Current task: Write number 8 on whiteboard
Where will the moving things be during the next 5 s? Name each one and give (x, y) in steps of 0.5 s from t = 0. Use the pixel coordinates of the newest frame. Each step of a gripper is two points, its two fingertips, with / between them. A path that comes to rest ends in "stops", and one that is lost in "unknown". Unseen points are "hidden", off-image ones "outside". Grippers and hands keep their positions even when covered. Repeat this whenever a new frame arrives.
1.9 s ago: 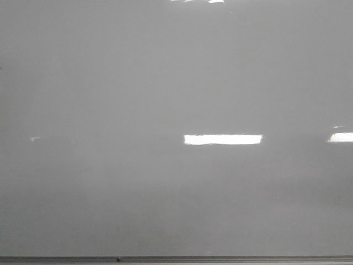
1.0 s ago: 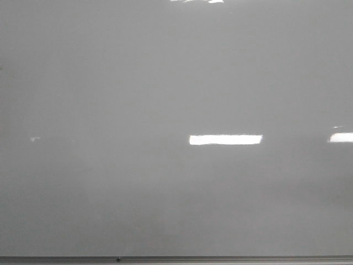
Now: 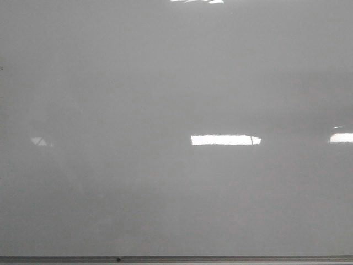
black whiteboard marker with taped red piece: hidden hidden hidden hidden hidden hidden hidden hidden (121, 80) (154, 78) (186, 76)
robot's left gripper: outside outside outside outside outside/(15, 121) outside (0, 96)/(5, 98) (80, 115)/(74, 123) (92, 115)/(86, 123) (100, 109)/(95, 116) (86, 72)/(77, 99)
robot's right gripper: outside outside outside outside outside outside outside (316, 15)/(320, 20) (115, 80)/(149, 71) (97, 80)/(111, 77) (146, 84)/(156, 81)

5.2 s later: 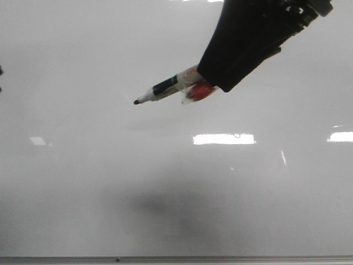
black whiteboard marker with taped red piece: (199, 76) (183, 56) (170, 78) (185, 139) (166, 152) (151, 107) (152, 51) (109, 12) (61, 5) (46, 5) (47, 14)
robot's left gripper: (18, 69)/(14, 86) outside outside outside outside outside outside outside outside/(27, 8) outside/(37, 4) (38, 12)/(34, 18)
robot's right gripper: (200, 75)/(208, 72) (182, 56)/(192, 54) (159, 78)/(169, 76) (201, 150)/(210, 147) (149, 172)/(159, 167) (181, 102)/(190, 100) (154, 69)/(163, 68) (108, 7)/outside (55, 7)/outside outside outside

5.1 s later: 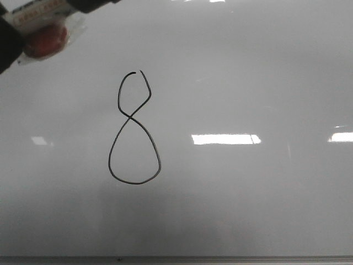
robot's left gripper: (37, 29)/(34, 35) outside outside outside outside outside/(7, 81) (6, 98)/(13, 96) (1, 100)/(14, 97) outside/(20, 97) outside/(20, 97) outside

